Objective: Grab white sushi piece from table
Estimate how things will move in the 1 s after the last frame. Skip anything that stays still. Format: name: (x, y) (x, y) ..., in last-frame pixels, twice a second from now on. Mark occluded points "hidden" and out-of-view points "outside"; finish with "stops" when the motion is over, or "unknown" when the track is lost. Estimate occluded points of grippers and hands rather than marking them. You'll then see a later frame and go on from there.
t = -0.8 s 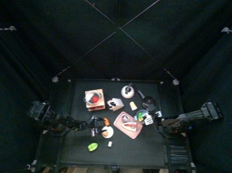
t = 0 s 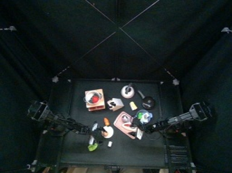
robot's left gripper: (104, 138) (108, 144) (110, 144)

